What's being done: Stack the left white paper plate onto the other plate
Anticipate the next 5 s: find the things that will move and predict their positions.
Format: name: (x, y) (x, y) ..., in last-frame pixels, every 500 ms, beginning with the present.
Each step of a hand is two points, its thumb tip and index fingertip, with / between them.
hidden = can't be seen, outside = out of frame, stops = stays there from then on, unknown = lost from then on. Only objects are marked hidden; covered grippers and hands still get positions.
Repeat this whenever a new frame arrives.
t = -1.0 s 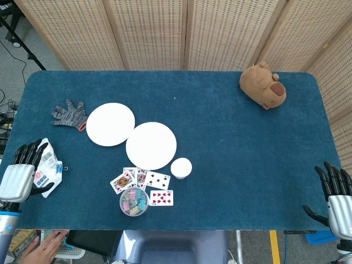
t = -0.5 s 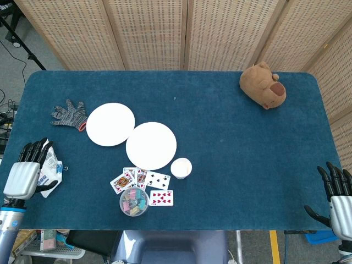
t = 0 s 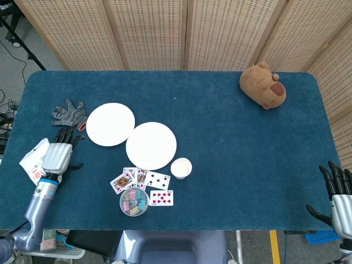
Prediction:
white paper plate: (111, 124) (111, 124) (111, 124) (111, 124) (111, 124) (111, 118) (120, 109) (143, 123) (153, 140) (150, 143) (146, 145)
left robot hand: (83, 164)/(85, 137) (96, 153)/(98, 134) (102, 151)/(103, 137) (104, 148)/(105, 141) (104, 146)/(104, 143) (102, 138)/(102, 134) (109, 127)/(109, 122) (127, 144)/(129, 136) (137, 156)/(137, 153) (133, 161)/(134, 158) (131, 169)/(132, 158)

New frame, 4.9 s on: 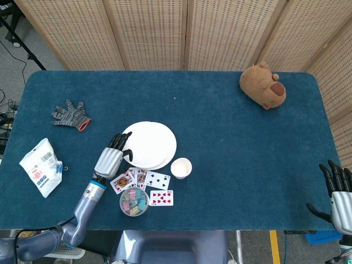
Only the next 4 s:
left robot hand: (130, 168)/(131, 161) (134, 172)/(138, 148) (129, 172)/(135, 137) (129, 172)/(135, 136) (136, 171)/(142, 137) (140, 169)/(146, 135) (136, 168)/(142, 134) (117, 170)/(124, 133) (107, 179)/(116, 143)

